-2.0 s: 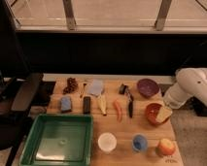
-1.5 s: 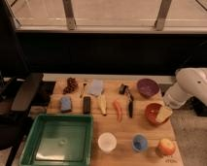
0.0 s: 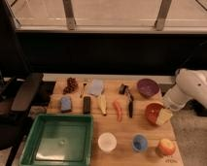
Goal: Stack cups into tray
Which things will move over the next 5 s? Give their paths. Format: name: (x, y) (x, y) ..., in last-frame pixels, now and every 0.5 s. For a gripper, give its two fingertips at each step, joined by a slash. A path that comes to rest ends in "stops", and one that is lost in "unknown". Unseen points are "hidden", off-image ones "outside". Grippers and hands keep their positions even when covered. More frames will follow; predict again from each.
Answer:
blue plastic cup: (140, 143) (140, 143) (140, 143) (140, 143) (140, 143) (140, 143) (140, 143) (141, 141) (145, 131) (142, 120) (131, 120)
robot's right gripper: (159, 123)/(161, 103) (157, 132)/(157, 111) (153, 138)/(151, 114) (148, 139)/(145, 115) (144, 140)/(139, 117) (141, 143)/(137, 121) (137, 143)/(135, 129) (137, 138)/(137, 136) (145, 126)/(145, 124) (139, 115)/(139, 113) (129, 115)/(129, 113)

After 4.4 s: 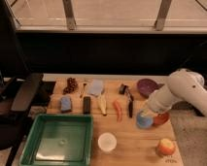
blue plastic cup: (145, 119) (132, 120) (129, 122) (116, 129) (108, 135) (107, 137) (104, 137) (109, 144) stops
white cup: (107, 142) (107, 142) (107, 142) (107, 142) (107, 142) (107, 142) (104, 139) (109, 144) stops
robot's right gripper: (143, 115)/(142, 114) (129, 115)/(129, 113) (128, 115)/(128, 114) (113, 123)/(113, 122) (105, 133)/(103, 125) (108, 143)/(101, 119) (109, 144)/(101, 118) (109, 144)/(101, 118) (107, 145)/(100, 119) (106, 145)/(101, 120) (107, 144)/(104, 127)

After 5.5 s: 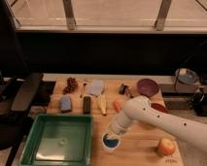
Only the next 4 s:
blue plastic cup: (111, 141) (105, 134) (100, 126) (82, 123) (74, 125) (75, 127) (78, 129) (81, 130) (79, 128)
white cup: (111, 142) (105, 134) (99, 127) (82, 124) (73, 126) (75, 128) (78, 130) (80, 130) (79, 129)
robot's right gripper: (107, 139)/(107, 135) (111, 130)/(110, 128) (99, 121)/(99, 119) (77, 118)/(76, 117) (68, 120)/(68, 119) (71, 125)/(71, 124) (77, 131)/(73, 121) (81, 135)/(72, 116) (82, 133)/(72, 112)

